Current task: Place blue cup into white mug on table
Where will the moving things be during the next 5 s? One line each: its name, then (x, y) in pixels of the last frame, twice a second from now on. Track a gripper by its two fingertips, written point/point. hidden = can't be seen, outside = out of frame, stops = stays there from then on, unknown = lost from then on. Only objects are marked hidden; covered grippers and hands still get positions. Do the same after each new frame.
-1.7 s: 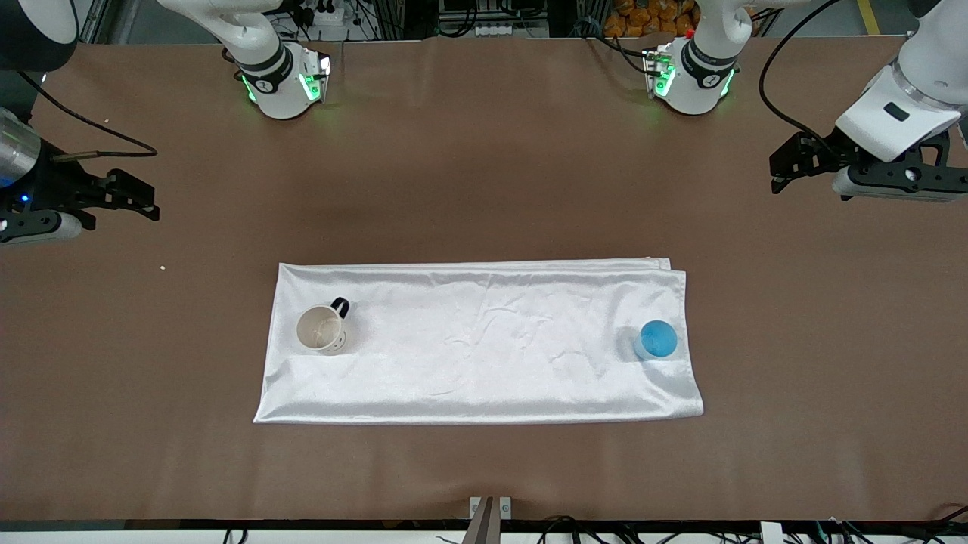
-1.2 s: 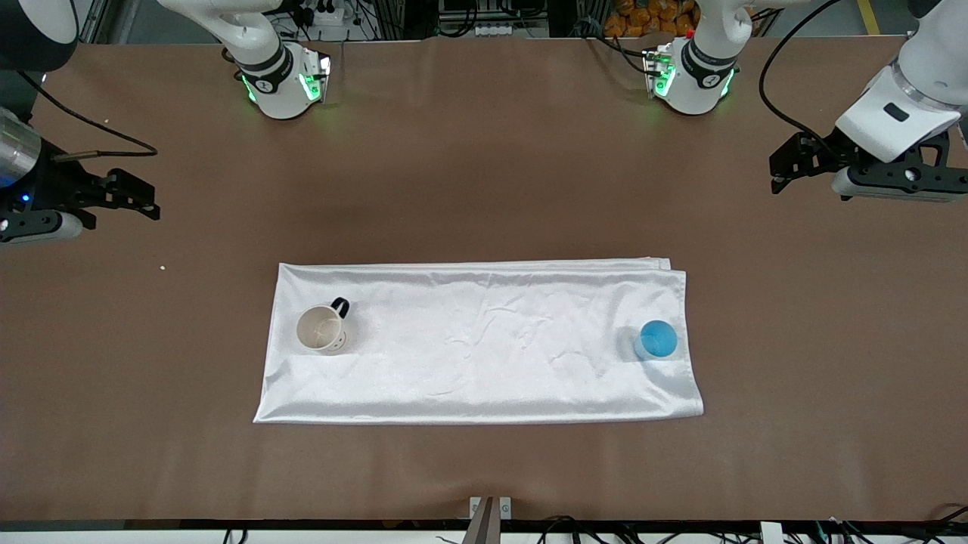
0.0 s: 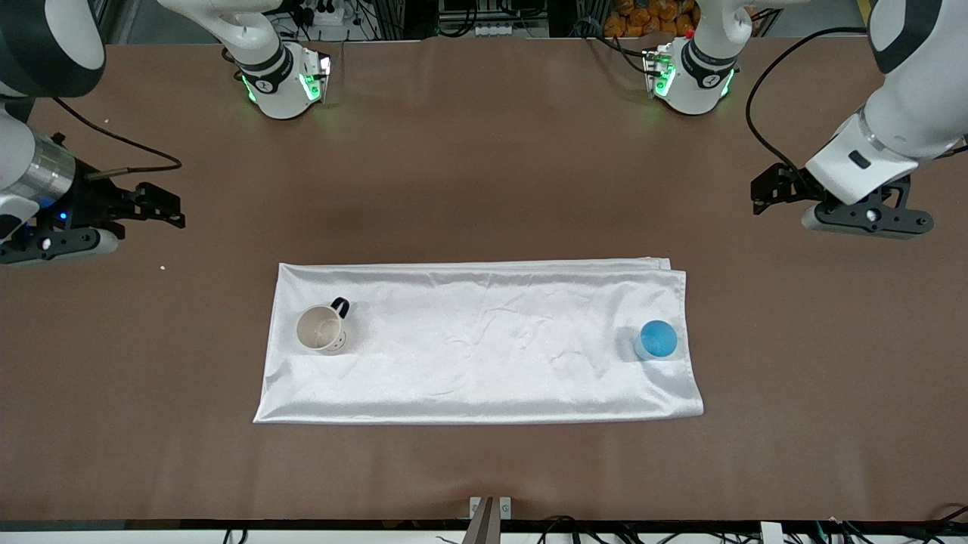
white mug with black handle: (322, 328) (322, 328) (322, 328) (322, 328) (322, 328) (321, 329) (320, 330) (319, 333) (317, 343) (327, 342) (346, 333)
blue cup: (656, 340) (656, 340) (656, 340) (656, 340) (656, 340) hidden hidden hidden hidden hidden (740, 284)
robot's left gripper: (757, 211)/(817, 218) (718, 257)/(773, 266) (692, 300)/(742, 308) (654, 316)/(701, 324) (638, 333)/(682, 341) (622, 337)/(665, 346) (618, 334)/(659, 342) (633, 339)/(645, 342) (641, 344)/(643, 345) (662, 348)/(665, 349) (717, 281)/(720, 281)
robot's right gripper: (126, 233)/(181, 223) (177, 272)/(228, 264) (248, 275)/(294, 273) (320, 262)/(360, 266) (317, 271)/(357, 274) (310, 291)/(348, 292) (301, 306)/(340, 307) (300, 317)/(338, 318) (315, 326)/(324, 325) (320, 325)/(324, 325) (354, 312)/(358, 313)

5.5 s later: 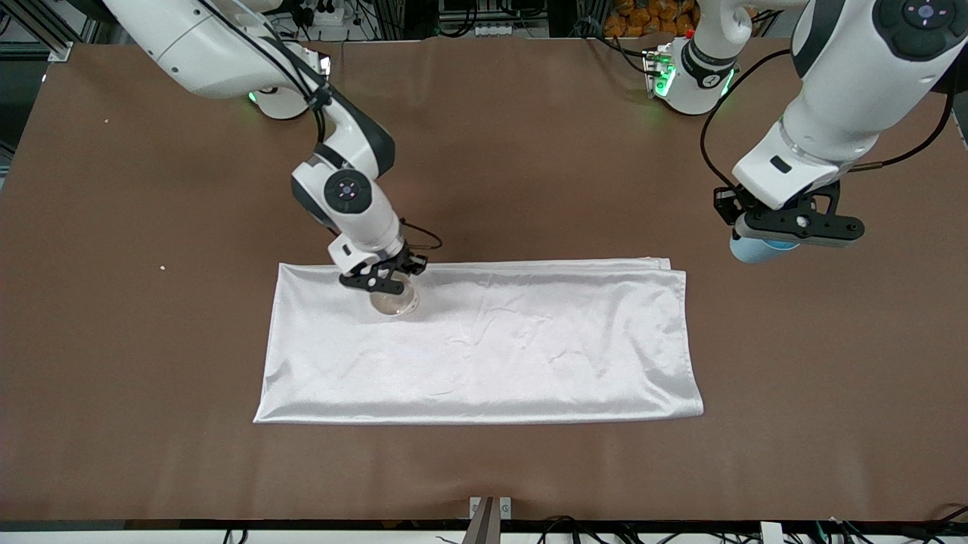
white mug with black handle: (393, 292) (425, 261) (457, 231) (488, 201) stops
blue cup: (761, 242) (762, 238) (763, 235) (764, 231) (758, 230) (706, 232) (645, 236) (585, 219) (539, 211) (505, 194) (493, 185)
robot's left gripper: (736, 235)/(739, 236) (737, 226)/(740, 226) (739, 224)/(741, 224) (738, 224)/(741, 224) (733, 223)/(736, 223) (682, 233)/(685, 234) (623, 232)/(625, 232) (564, 217)/(566, 217) (516, 213)/(518, 212) (484, 196)/(486, 195) (477, 181)/(479, 181)
robot's right gripper: (402, 273)/(406, 274) (456, 224)/(460, 225) (501, 165)/(505, 166) (492, 185)/(496, 186) (488, 190)/(499, 193) (482, 180)/(517, 192) (465, 193)/(502, 208) (376, 267)/(415, 283) (312, 308)/(353, 319) (264, 326)/(309, 330) (207, 277)/(255, 274)

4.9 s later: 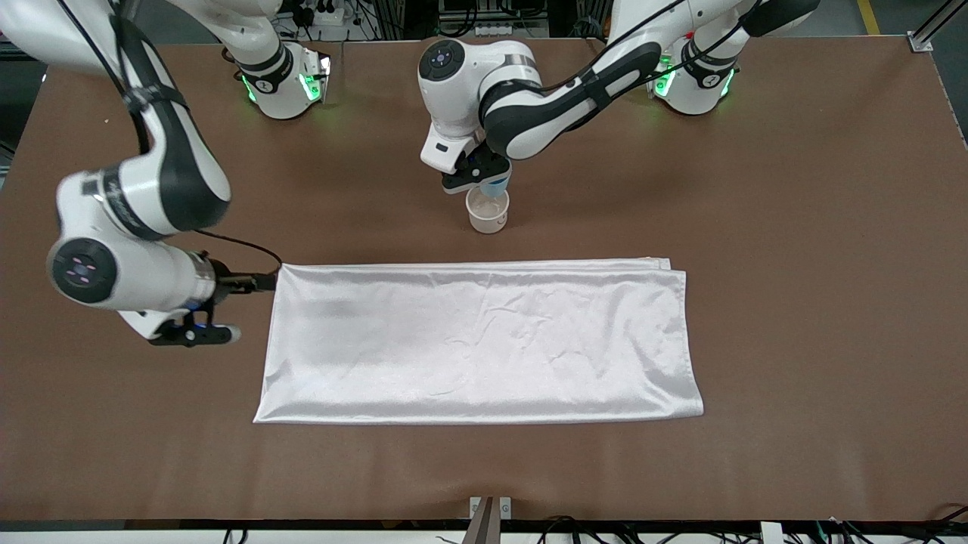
blue cup: (493, 183) (493, 193) (490, 201) stops
robot's left gripper: (476, 182)/(478, 181) (479, 187)/(481, 187) (476, 193)/(478, 193) (465, 197)/(485, 191) (457, 211)/(499, 201) (504, 217)/(554, 210) (588, 199)/(645, 195) (675, 205)/(734, 202) (735, 206)/(795, 202) (770, 210)/(831, 207) (782, 214)/(845, 214)
robot's right gripper: (220, 286)/(268, 285) (141, 247)/(191, 241) (75, 217)/(132, 209) (66, 201)/(123, 193) (57, 218)/(116, 210) (75, 219)/(134, 211) (85, 218)/(144, 210) (93, 215)/(151, 207) (94, 220)/(152, 213) stops

